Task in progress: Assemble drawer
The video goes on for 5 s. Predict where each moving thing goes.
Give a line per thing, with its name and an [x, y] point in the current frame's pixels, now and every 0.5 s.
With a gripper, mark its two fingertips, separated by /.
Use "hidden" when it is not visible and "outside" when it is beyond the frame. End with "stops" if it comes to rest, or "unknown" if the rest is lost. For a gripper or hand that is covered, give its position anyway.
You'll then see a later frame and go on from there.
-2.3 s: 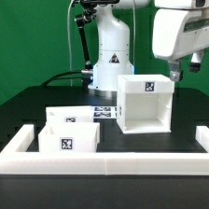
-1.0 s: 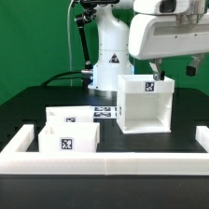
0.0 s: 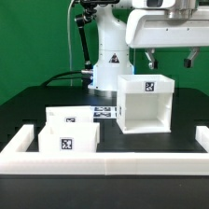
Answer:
white drawer housing: [146, 104] [146, 104] [146, 104] [147, 104] [147, 104] [148, 105] [152, 111] [160, 117] [168, 123] [169, 123] [168, 120]
gripper: [158, 68]/[186, 67] [155, 75]/[183, 72] [155, 83]/[182, 81] [163, 83]/[174, 82] [168, 82]/[170, 82] [169, 83]/[170, 83] [174, 88]/[176, 88] [185, 93]/[187, 93] [195, 99]/[197, 98] [196, 98]/[199, 98] [199, 99]/[202, 99]

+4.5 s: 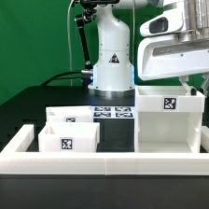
white drawer housing: [169, 123] [168, 120] [169, 119] [173, 119] [178, 121] [184, 123] [185, 124] stops
gripper: [196, 98]/[199, 98] [199, 99]/[202, 99] [197, 98]/[199, 98] [194, 98]/[196, 98] [196, 102]/[197, 102] [199, 104]/[200, 104] [202, 108]/[203, 108] [197, 107]/[207, 109] [195, 106]/outside [191, 92]/outside [184, 91]/outside

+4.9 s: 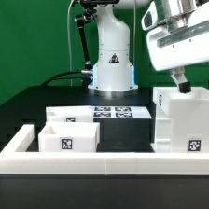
gripper: [188, 92]/outside [175, 88]/outside [154, 86]/[193, 80] [133, 91]/[170, 86] [105, 96]/[141, 92] [80, 111]/[114, 109] [79, 117]/[113, 115] [79, 132]/[112, 131] [78, 142]/[111, 141] [89, 143]/[101, 143] [94, 143]/[96, 143]

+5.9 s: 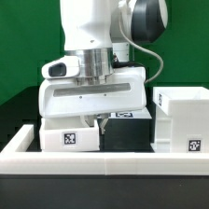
white drawer with knob: [70, 135] [77, 136] [88, 139] [97, 140] [111, 141] [122, 141] [126, 142] [128, 142] [130, 142] [128, 144] [134, 145]
gripper: [95, 136]/[97, 136] [96, 137]/[98, 136] [98, 139]/[99, 138] [101, 138]/[102, 137] [104, 138]/[104, 137] [114, 138]/[115, 137] [116, 139]/[116, 138] [120, 139]/[120, 138] [120, 139]/[120, 138] [114, 141]/[114, 141] [123, 142]/[122, 141]

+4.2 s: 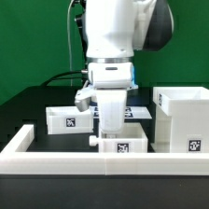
white drawer with knob: [121, 143] [132, 145] [135, 145] [136, 145] [138, 145] [141, 145] [145, 145] [150, 145] [154, 145] stops
gripper: [113, 140]/[113, 139] [117, 142]/[117, 141] [122, 142]/[122, 141] [124, 142]/[124, 141] [125, 141]/[125, 140] [128, 141]/[128, 140] [131, 141]/[131, 140] [138, 141]/[138, 140] [141, 141]/[141, 140] [143, 140]/[139, 130] [129, 131]/[125, 118]

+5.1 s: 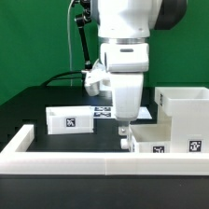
white drawer with knob: [155, 145] [155, 145] [155, 145] [155, 145] [165, 145] [179, 144] [184, 144] stops
gripper: [124, 132]/[121, 119] [109, 137]/[108, 124] [113, 152]/[110, 137] [118, 155]/[115, 141] [136, 154]/[131, 141] [156, 155]/[149, 142] [147, 155]/[142, 142] [105, 144]/[108, 132] [93, 124]/[98, 115] [89, 125]/[100, 115] [82, 119]/[103, 111]

